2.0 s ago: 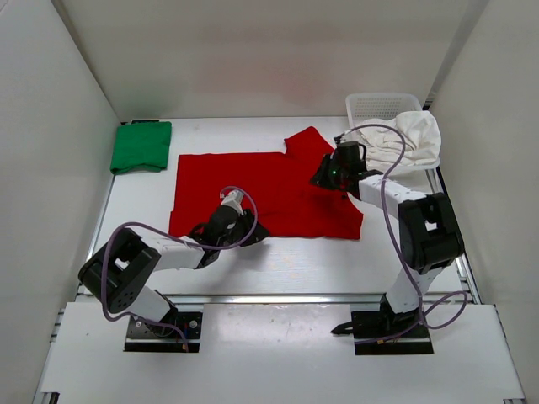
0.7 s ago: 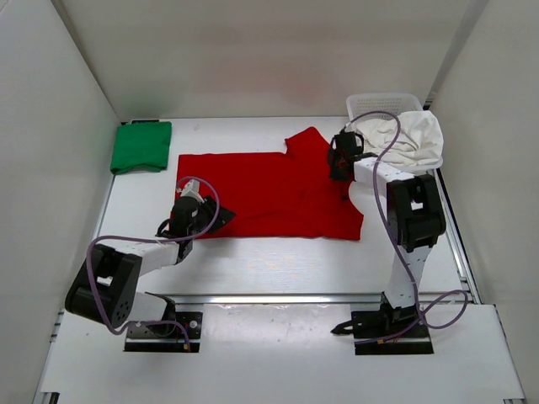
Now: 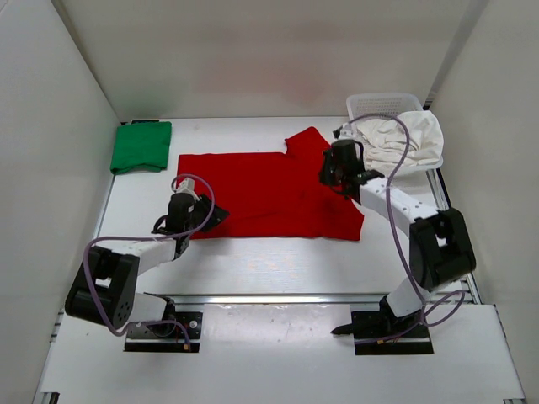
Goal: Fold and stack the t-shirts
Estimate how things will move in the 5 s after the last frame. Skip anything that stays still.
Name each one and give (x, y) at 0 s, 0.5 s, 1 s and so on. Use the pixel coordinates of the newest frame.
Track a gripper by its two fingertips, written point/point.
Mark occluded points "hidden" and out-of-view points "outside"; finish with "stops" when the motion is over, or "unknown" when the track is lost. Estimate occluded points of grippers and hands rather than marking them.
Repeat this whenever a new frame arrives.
red t-shirt: (270, 191) (270, 191) (270, 204) (269, 210) stops
robot's left gripper: (222, 216)/(228, 213) (208, 223)/(215, 220) (207, 243)/(213, 240) (205, 178)/(212, 173) (171, 168)/(178, 163) (169, 176)/(177, 171) (171, 174)/(178, 170) (175, 173)/(175, 173) (178, 173)/(178, 173) (184, 165)/(184, 165) (185, 164)/(185, 164)
robot's right gripper: (319, 175)/(321, 175) (310, 218)/(312, 218) (313, 240)/(315, 240) (292, 186)/(294, 186) (278, 215)/(280, 215) (274, 214)/(276, 214) (275, 213)/(277, 213) (282, 201)/(285, 201) (312, 156)/(318, 158) (311, 136)/(319, 137) (311, 142)/(320, 144)

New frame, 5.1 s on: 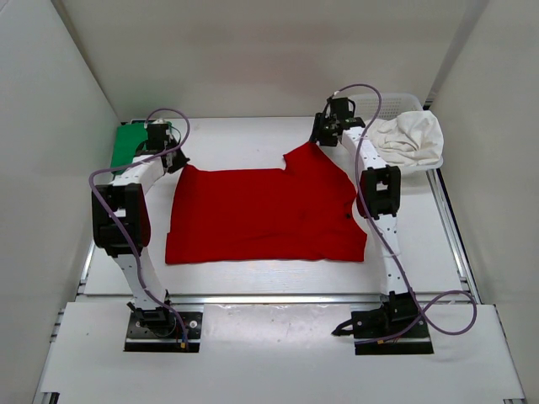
red t-shirt: (269, 210) (269, 210) (269, 210) (268, 211) (267, 213) (266, 216) (266, 221) (266, 227) stops
robot's left gripper: (185, 163)/(185, 163) (188, 168)/(188, 168) (187, 164)/(187, 164) (187, 164)/(187, 164) (184, 170)/(184, 170) (181, 174)/(181, 174) (167, 179)/(167, 179) (167, 194)/(167, 194) (162, 205)/(163, 203) (236, 204)/(238, 203) (246, 226)/(249, 225)
robot's right gripper: (311, 142)/(320, 144) (312, 144)/(316, 145) (313, 138)/(314, 139) (321, 142)/(323, 142) (326, 179)/(327, 180) (333, 172)/(334, 172) (345, 186)/(346, 187) (349, 220)/(350, 221) (350, 227)/(356, 230) (313, 209)/(322, 211) (312, 207)/(313, 207)

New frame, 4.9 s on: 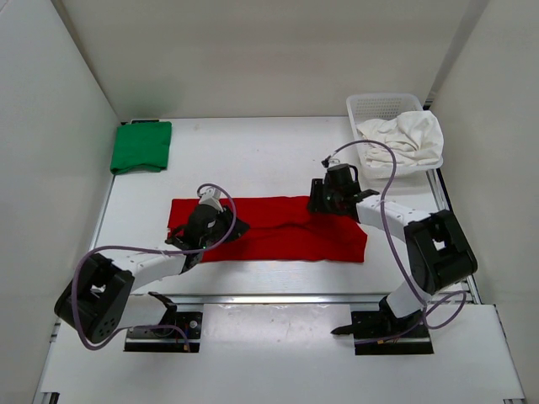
robot's left gripper: (246, 226)/(248, 225) (248, 225)/(250, 224) (257, 222)/(260, 221) (264, 232)/(266, 232) (263, 232)/(265, 231) (261, 231)/(263, 230) (257, 228)/(259, 227) (254, 204)/(257, 202) (240, 206)/(243, 204) (238, 209)/(240, 206) (228, 212)/(230, 210)
robot's right gripper: (309, 207)/(318, 207) (305, 231)/(306, 231) (314, 225)/(321, 226) (304, 234)/(312, 235) (307, 232)/(309, 232) (302, 240)/(304, 240) (297, 243)/(302, 244) (344, 193)/(352, 196) (349, 195)/(356, 198) (348, 190)/(354, 194) (351, 194)/(353, 195)

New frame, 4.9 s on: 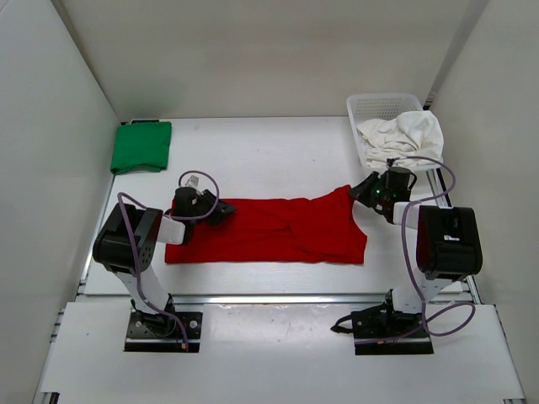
red t-shirt: (267, 229) (267, 229) (266, 229) (260, 221) (240, 195) (233, 186) (233, 186) (257, 195) (286, 205) stops
robot's left gripper: (233, 210)/(235, 207) (221, 213)/(222, 211) (237, 207)/(240, 204) (254, 224)/(259, 222) (238, 221)/(247, 220) (223, 226)/(233, 222) (219, 225)/(227, 222) (219, 224)/(228, 221) (240, 244)/(252, 243) (250, 273)/(262, 274) (259, 280)/(262, 280)
robot's right gripper: (349, 191)/(350, 192) (357, 196)/(358, 197) (347, 182)/(349, 184) (318, 225)/(319, 226) (268, 148)/(272, 150) (266, 164)/(274, 164) (235, 222)/(243, 222) (244, 224)/(245, 224) (314, 230)/(324, 234) (333, 258)/(340, 262) (327, 271)/(330, 272)

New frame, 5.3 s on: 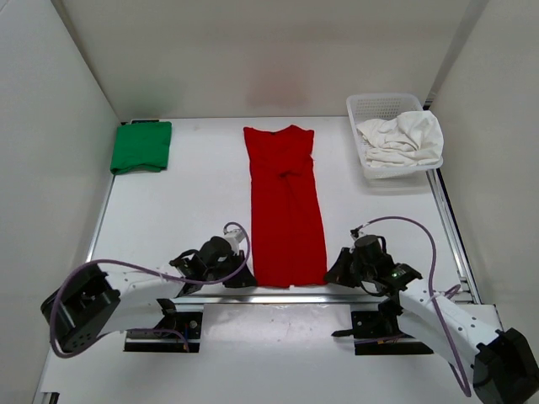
red t-shirt: (286, 207) (286, 203) (288, 190) (289, 184) (290, 183) (289, 184) (288, 185) (288, 185) (288, 185) (285, 193) (277, 211)
robot's left gripper: (256, 282)/(256, 282) (243, 276)/(243, 276) (253, 197)/(253, 197) (253, 186)/(255, 186) (263, 185)/(266, 184) (266, 227)/(267, 226) (266, 232)/(268, 231) (250, 236)/(259, 234) (250, 236)/(257, 235) (258, 234)/(258, 234) (241, 264)/(241, 264)
robot's right gripper: (324, 279)/(325, 279) (321, 262)/(322, 262) (325, 199)/(326, 200) (324, 186)/(325, 187) (317, 174)/(319, 174) (298, 195)/(299, 195) (304, 171)/(305, 171) (306, 203)/(309, 205) (323, 229)/(331, 232) (323, 229)/(325, 230) (314, 259)/(316, 259)

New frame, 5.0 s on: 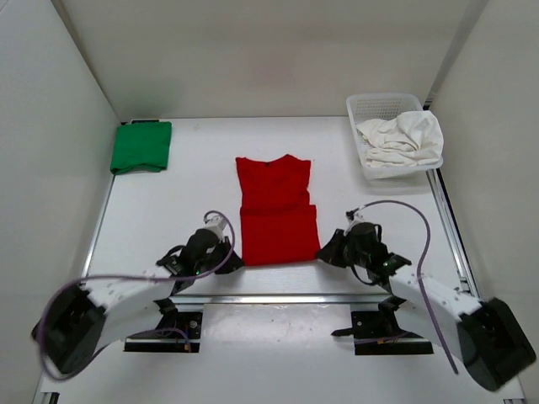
red t-shirt: (277, 211) (274, 211) (275, 187) (266, 179) (265, 184) (270, 191) (272, 193) (275, 193) (278, 188) (238, 152) (166, 115)
robot's left gripper: (243, 261)/(243, 261) (229, 214)/(229, 214) (240, 169)/(240, 169) (208, 184)/(217, 176) (259, 183)/(264, 180) (237, 217)/(242, 214) (228, 203)/(245, 192) (231, 198)/(248, 189) (260, 195)/(260, 195) (237, 117)/(237, 117) (130, 154)/(137, 135)
robot's right gripper: (316, 255)/(317, 255) (315, 213)/(317, 213) (314, 155)/(315, 156) (303, 146)/(309, 149) (287, 183)/(288, 184) (292, 202)/(293, 203) (292, 172)/(294, 172) (289, 171)/(297, 175) (301, 160)/(310, 163) (314, 186)/(320, 191) (303, 190)/(309, 195)

